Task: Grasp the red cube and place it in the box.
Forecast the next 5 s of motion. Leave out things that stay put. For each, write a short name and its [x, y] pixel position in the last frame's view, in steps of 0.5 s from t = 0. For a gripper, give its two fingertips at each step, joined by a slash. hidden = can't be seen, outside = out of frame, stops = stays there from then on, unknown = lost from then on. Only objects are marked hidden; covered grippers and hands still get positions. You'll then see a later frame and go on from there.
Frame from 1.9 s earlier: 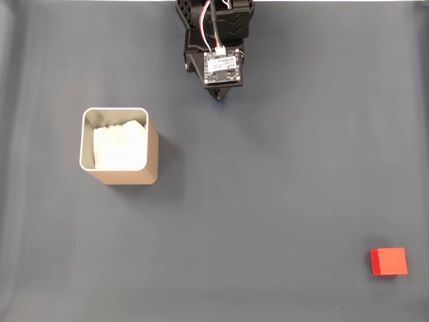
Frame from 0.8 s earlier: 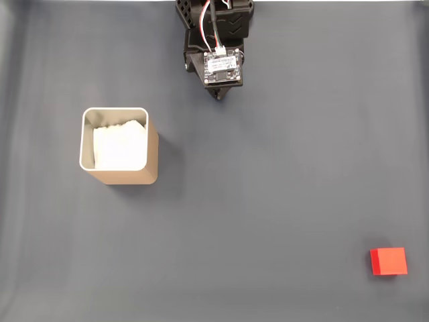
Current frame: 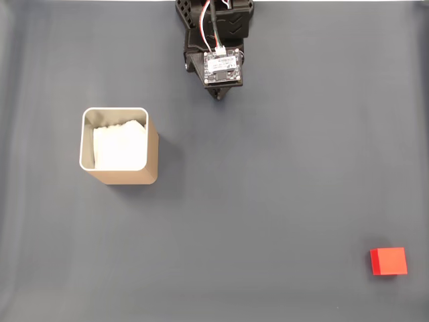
black robot gripper: [217, 99]/[221, 99] [217, 99]/[221, 99] [217, 100]/[221, 100] [217, 118]/[222, 119] [218, 131]/[223, 132] [243, 142]/[249, 142] [310, 137]/[318, 135] [340, 164]/[349, 162] [345, 199]/[357, 197] [336, 224]/[368, 212] [342, 244]/[387, 225]

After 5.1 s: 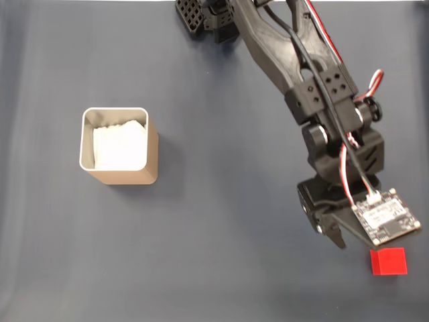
black robot gripper: [344, 248]/[390, 227] [348, 253]/[393, 233] [351, 258]/[396, 238] [355, 263]/[399, 243] [359, 267]/[402, 247] [365, 266]/[402, 249] [367, 265]/[400, 250] [367, 264]/[397, 252] stops

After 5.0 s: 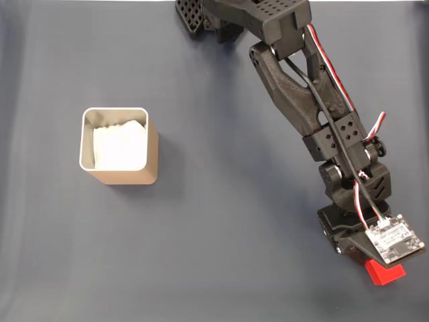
red cube: [385, 268] [377, 249] [369, 230] [356, 209] [322, 186] [278, 174] [231, 165] [171, 152] [127, 139] [113, 129] [108, 129]
black robot gripper: [367, 264]/[395, 252] [357, 245]/[387, 233] [347, 226]/[378, 214] [332, 205]/[366, 193] [299, 181]/[335, 171] [256, 168]/[293, 164] [213, 156]/[251, 159] [159, 137]/[196, 151] [119, 122]/[152, 142] [107, 112]/[138, 133] [99, 108]/[131, 131]

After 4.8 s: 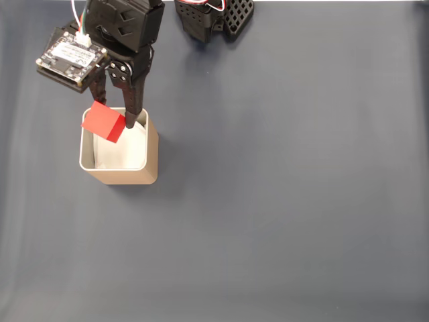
red cube: [104, 122] [114, 138] [122, 152] stops
black robot gripper: [100, 106]/[129, 127] [97, 112]/[135, 136] [94, 118]/[135, 144] [99, 129]/[123, 146] [146, 154]/[152, 156] [202, 153]/[208, 153] [211, 133]/[216, 134] [208, 116]/[213, 116] [209, 104]/[213, 105] [209, 99]/[212, 100] [209, 99]/[212, 99]

